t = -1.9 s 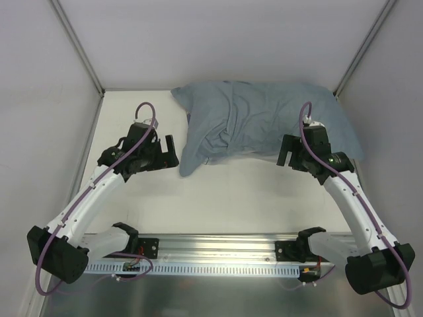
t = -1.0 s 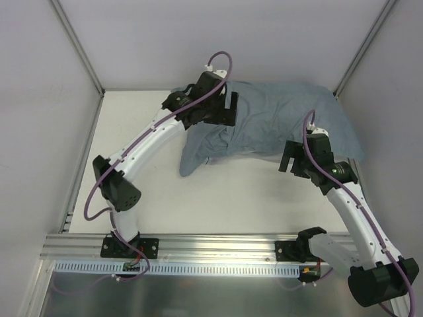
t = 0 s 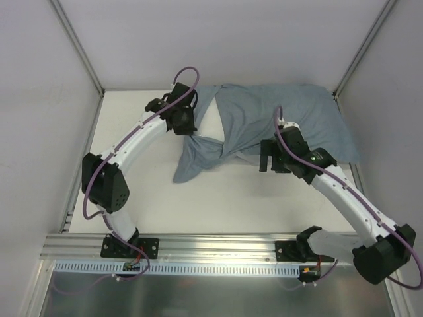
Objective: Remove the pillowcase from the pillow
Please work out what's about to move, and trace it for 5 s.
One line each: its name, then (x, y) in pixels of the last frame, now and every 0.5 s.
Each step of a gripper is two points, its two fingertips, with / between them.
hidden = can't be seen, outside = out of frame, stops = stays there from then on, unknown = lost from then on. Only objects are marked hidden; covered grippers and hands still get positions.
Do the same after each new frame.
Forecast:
white pillow: (263, 124) (262, 129) (264, 129) (267, 141) (268, 147) stops
blue-grey pillowcase: (266, 125) (265, 130) (266, 131) (265, 145) (265, 152) (266, 152) (265, 153) stops
robot's left gripper: (192, 133)/(192, 133) (191, 154)/(191, 154) (191, 151)/(191, 151) (179, 161)/(183, 160) (215, 133)/(238, 135) (201, 154)/(206, 155) (184, 163)/(184, 163) (187, 176)/(187, 176) (188, 171)/(188, 171) (187, 170)/(187, 170) (190, 167)/(191, 167)
robot's right gripper: (261, 165)/(285, 166) (221, 143)/(244, 140) (266, 138)/(266, 138) (280, 173)/(280, 173) (276, 169)/(276, 169) (283, 167)/(283, 167) (283, 167)/(283, 167) (283, 170)/(283, 170) (250, 153)/(275, 149) (199, 173)/(220, 160) (212, 158)/(212, 158)

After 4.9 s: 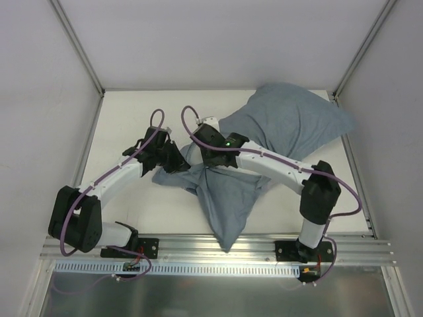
white pillow: (264, 147) (273, 139) (274, 137) (281, 127) (288, 123) (290, 122) (290, 121) (291, 119) (295, 115) stops
blue-grey pillowcase: (260, 153) (275, 149) (276, 149) (279, 143) (288, 140) stops
robot's left gripper: (189, 168)/(189, 168) (194, 166)/(194, 166) (189, 174)/(189, 174) (196, 153)/(200, 152) (209, 163)/(228, 164) (238, 177)/(258, 180) (262, 186)/(262, 186) (247, 189)/(248, 189) (239, 205)/(239, 205) (229, 211)/(229, 211) (215, 214)/(227, 216)
robot's right gripper: (210, 160)/(211, 160) (238, 147)/(238, 147) (250, 152)/(251, 152) (269, 128)/(270, 128) (267, 119)/(267, 119) (265, 115)/(265, 115) (266, 113)/(266, 113) (270, 111)/(270, 111) (291, 95)/(291, 95) (292, 98)/(292, 98) (290, 94)/(290, 94)

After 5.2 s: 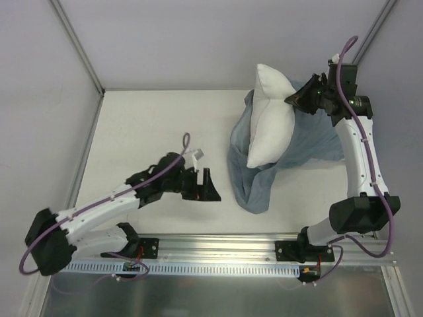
white pillow: (296, 120) (288, 138) (287, 143) (287, 143) (268, 144) (238, 142) (214, 142) (205, 144) (203, 145) (192, 143) (184, 151)
blue-grey pillowcase: (291, 140) (295, 151) (294, 153) (295, 152) (278, 150) (260, 148) (253, 151) (245, 153) (240, 153) (238, 153) (239, 162)
robot's left gripper: (206, 197)/(221, 199) (218, 151)/(236, 150) (236, 161)/(254, 162) (249, 163)/(249, 163) (221, 160)/(221, 160) (199, 151)/(200, 151) (158, 140)/(158, 140) (155, 143)/(155, 143) (149, 142)/(149, 141) (136, 133)/(136, 132) (126, 135)/(126, 135)
robot's right gripper: (287, 101)/(288, 101) (256, 128)/(257, 128) (247, 133)/(247, 133) (247, 140)/(249, 140) (258, 143)/(283, 142) (261, 148)/(261, 148) (272, 142)/(272, 142) (278, 153)/(298, 162) (292, 173)/(292, 173) (315, 166)/(315, 166) (322, 174)/(322, 174)

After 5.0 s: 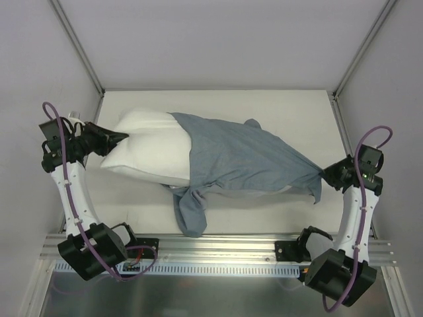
white pillow: (183, 151) (190, 162) (210, 163) (213, 163) (208, 159) (195, 156) (197, 161) (189, 162) (184, 162) (186, 159) (174, 155)
blue-grey pillowcase: (239, 162) (241, 166) (257, 166) (262, 168) (266, 173) (255, 181) (257, 185) (250, 184) (246, 182) (254, 175) (243, 173)
robot's left gripper: (125, 134)/(125, 134) (132, 158)/(132, 158) (158, 165)/(158, 164) (161, 165)/(161, 165) (153, 155)/(153, 155) (145, 141)/(145, 141) (151, 148)/(151, 147) (138, 147)/(138, 147) (138, 148)/(138, 148) (136, 151)/(136, 150) (120, 144)/(120, 144)
robot's right gripper: (322, 174)/(322, 174) (323, 170)/(327, 175) (246, 117)/(270, 119) (215, 134)/(216, 134) (271, 128)/(271, 128) (261, 133)/(283, 139) (284, 156)/(298, 171) (297, 134)/(314, 147) (274, 160)/(284, 173) (300, 153)/(300, 153) (317, 148)/(318, 148)

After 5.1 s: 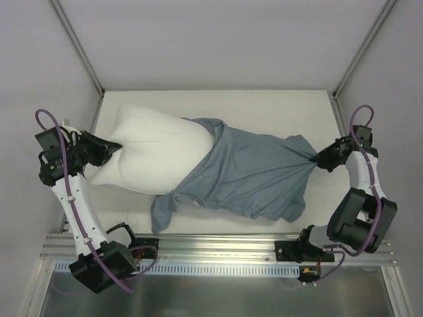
white pillow: (171, 155) (167, 154) (160, 150) (168, 153) (177, 154) (177, 160) (180, 159) (199, 129) (209, 128) stops
blue-grey pillowcase: (239, 173) (245, 170) (241, 167) (238, 165) (242, 161) (237, 155) (238, 150) (257, 148) stops
robot's left gripper: (119, 144)/(119, 144) (109, 141)/(109, 140) (109, 138)/(109, 138) (110, 154)/(123, 138) (115, 168)/(139, 157) (124, 188)/(148, 177) (141, 191)/(157, 184) (149, 143)/(171, 134) (156, 164)/(174, 151) (171, 150)/(185, 139) (178, 137)/(178, 137)
robot's right gripper: (311, 160)/(311, 160) (349, 148)/(349, 148) (315, 137)/(321, 143) (288, 167)/(310, 177) (268, 196)/(291, 201) (267, 174)/(267, 174) (269, 168)/(269, 168) (277, 175)/(277, 175) (277, 179)/(277, 179) (277, 179)/(277, 179) (276, 182)/(299, 190)

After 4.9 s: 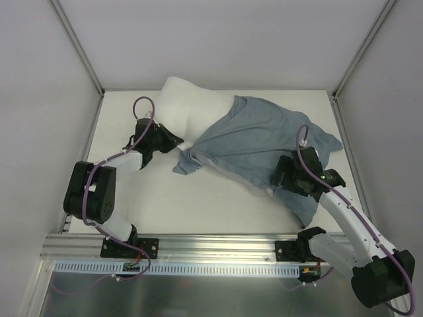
white pillow: (214, 128) (195, 127) (192, 127) (189, 127) (175, 126) (159, 139) (161, 131) (158, 129) (150, 137) (161, 134) (156, 129)
blue-grey pillowcase: (261, 149) (244, 148) (240, 145) (236, 144) (231, 142) (251, 152) (245, 145) (245, 144) (250, 159) (273, 154) (266, 145)
robot's left gripper: (181, 140)/(182, 140) (162, 134)/(162, 133) (159, 137)/(160, 137) (158, 131)/(159, 131) (134, 126)/(134, 125) (108, 117)/(109, 117) (114, 105)/(114, 104) (104, 113)/(104, 112) (103, 116)/(103, 115) (114, 114)/(114, 114) (114, 102)/(116, 99)
robot's right gripper: (272, 181)/(291, 188) (271, 192)/(294, 197) (271, 189)/(293, 194) (266, 180)/(289, 180) (299, 160)/(299, 160) (367, 132)/(367, 132) (348, 103)/(348, 103) (342, 117)/(342, 117) (337, 131)/(337, 131) (343, 128)/(343, 128) (341, 85)/(342, 85)

